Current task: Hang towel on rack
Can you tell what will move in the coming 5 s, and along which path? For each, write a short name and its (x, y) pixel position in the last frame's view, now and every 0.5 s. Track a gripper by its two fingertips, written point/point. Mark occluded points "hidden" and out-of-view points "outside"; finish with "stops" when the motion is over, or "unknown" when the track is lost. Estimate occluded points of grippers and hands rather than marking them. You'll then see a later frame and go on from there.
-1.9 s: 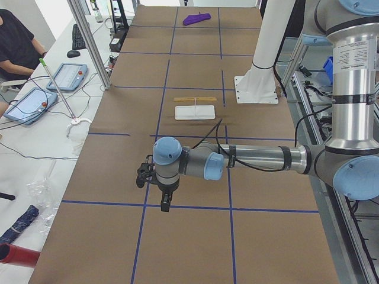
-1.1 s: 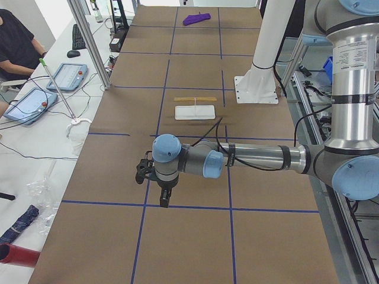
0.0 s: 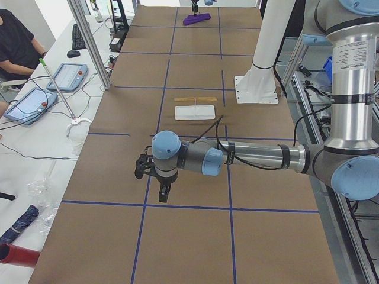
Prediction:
purple towel: (196, 19) (196, 19) (196, 19) (189, 18) (183, 17) (177, 16) (165, 24) (165, 34) (170, 45) (174, 55) (173, 56)
left gripper: (162, 202)/(163, 198) (162, 201)/(163, 197) (161, 200)/(162, 196) (160, 199)/(161, 195) (159, 198)/(160, 194) (157, 195)/(158, 190) (138, 159)/(140, 156) (140, 124)/(143, 121) (153, 90)/(155, 87) (163, 62)/(166, 60) (165, 59)/(168, 57)
right gripper: (194, 14)/(197, 14) (195, 16)/(198, 16) (196, 18)/(198, 18) (190, 14)/(192, 14) (184, 11)/(186, 11) (178, 7)/(179, 7) (165, 13)/(167, 14) (164, 23)/(166, 24) (168, 34)/(170, 35) (172, 43)/(173, 44) (174, 42)/(176, 43)

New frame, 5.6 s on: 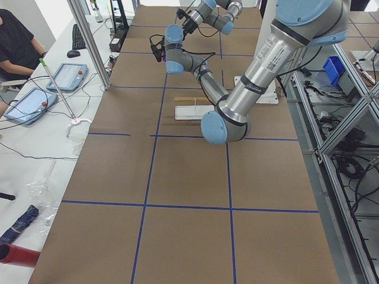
purple towel: (171, 57) (172, 57) (173, 58) (175, 63) (177, 67) (176, 64) (175, 62) (181, 65) (189, 71) (196, 78) (195, 88)
left gripper: (168, 56)/(171, 53) (168, 55)/(171, 53) (169, 55)/(171, 54) (169, 55)/(171, 54) (170, 53)/(171, 52) (172, 48)/(173, 47) (173, 42)/(175, 42) (180, 44)/(181, 44) (188, 49)/(190, 49) (193, 57)/(195, 57) (188, 77)/(190, 76)
right gripper: (176, 41)/(178, 42) (177, 41)/(179, 42) (177, 41)/(180, 43) (179, 42)/(182, 44) (179, 38)/(183, 40) (178, 28)/(181, 29) (176, 18)/(179, 19) (177, 12)/(180, 13) (179, 9)/(181, 9) stops

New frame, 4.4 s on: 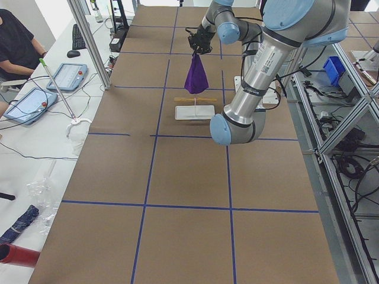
purple towel: (196, 76) (195, 86) (195, 97) (194, 102) stops
left gripper: (194, 53)/(196, 53) (189, 73)/(191, 72) (184, 93)/(186, 92) (181, 107)/(180, 103) (179, 115)/(174, 108) (176, 124)/(168, 113) (159, 145)/(157, 140) (150, 166)/(152, 164) (153, 186)/(154, 183) (156, 207)/(157, 203) (157, 214)/(158, 210)
right gripper: (180, 7)/(182, 7) (180, 7)/(183, 7) (181, 7)/(183, 7) (181, 7)/(184, 7) (181, 7)/(184, 7) (181, 6)/(184, 6) (184, 5)/(187, 5) (186, 4)/(189, 4) stops

